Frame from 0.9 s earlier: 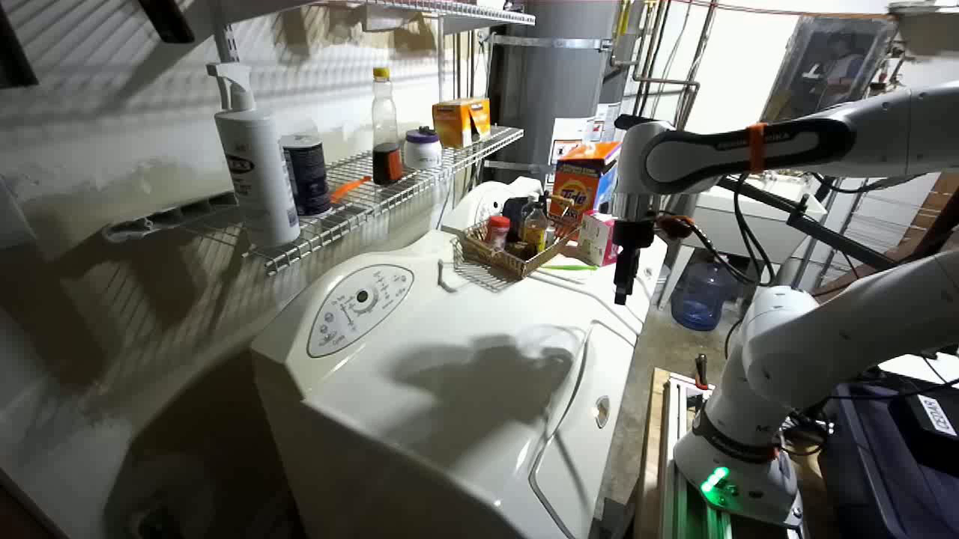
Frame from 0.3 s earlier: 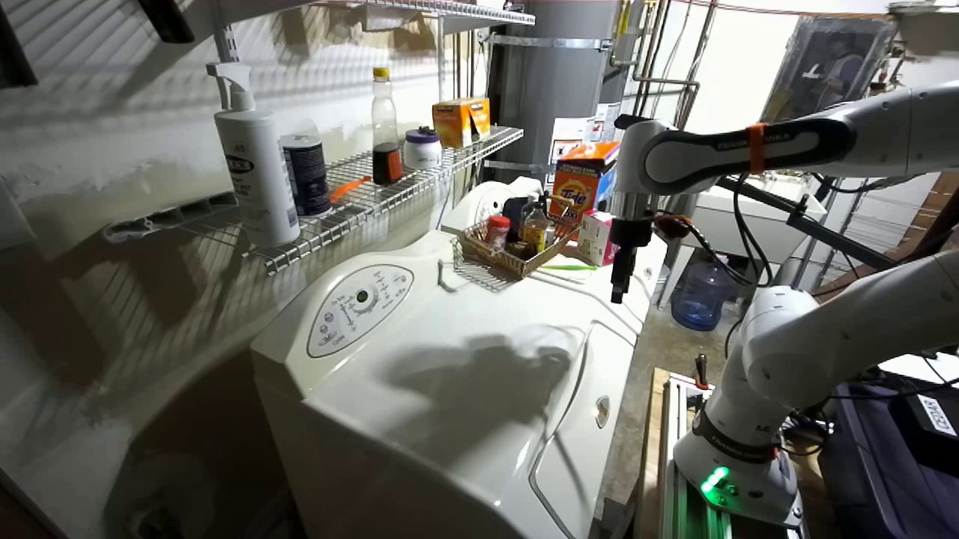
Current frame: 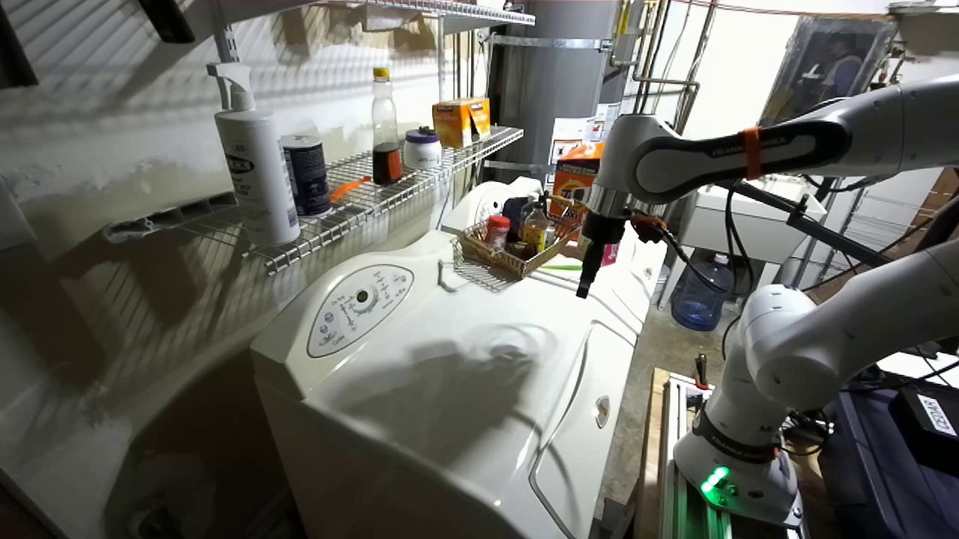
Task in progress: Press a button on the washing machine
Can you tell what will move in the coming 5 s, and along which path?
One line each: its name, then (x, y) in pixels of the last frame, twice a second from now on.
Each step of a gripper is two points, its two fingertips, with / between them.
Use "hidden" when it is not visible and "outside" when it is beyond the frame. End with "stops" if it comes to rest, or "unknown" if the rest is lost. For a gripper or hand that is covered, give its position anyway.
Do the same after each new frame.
gripper: (586, 282)/(582, 296) (526, 279)/(523, 290) (474, 277)/(473, 278) (442, 273)/(442, 273) (432, 273)/(431, 273) (431, 274)/(431, 274) (422, 282)/(422, 283) (418, 282)/(418, 283) (412, 280)/(412, 280) stops

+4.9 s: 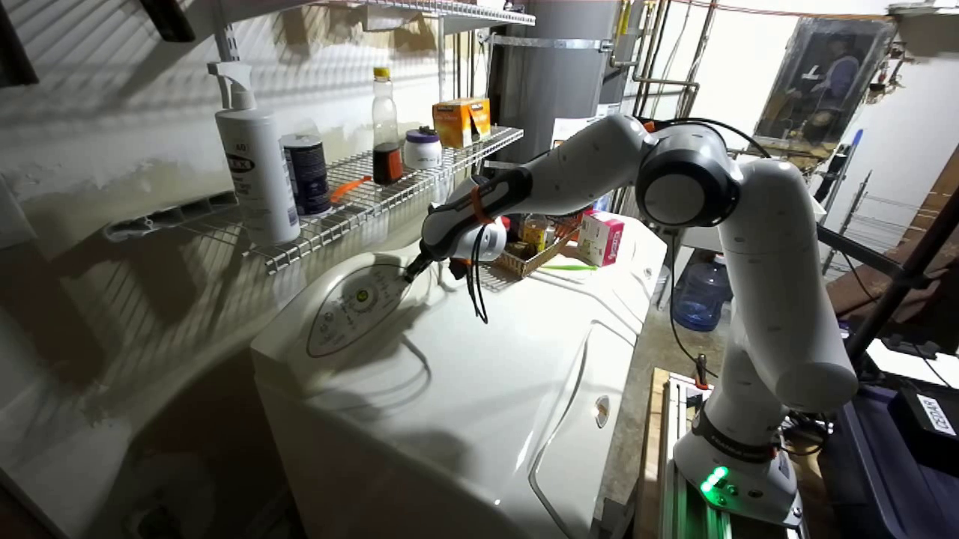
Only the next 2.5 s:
gripper: (409, 280)/(409, 280) (409, 278)/(408, 278) (408, 279)/(408, 279) (406, 281)/(406, 281) (435, 300)/(435, 300) (482, 284)/(477, 290)

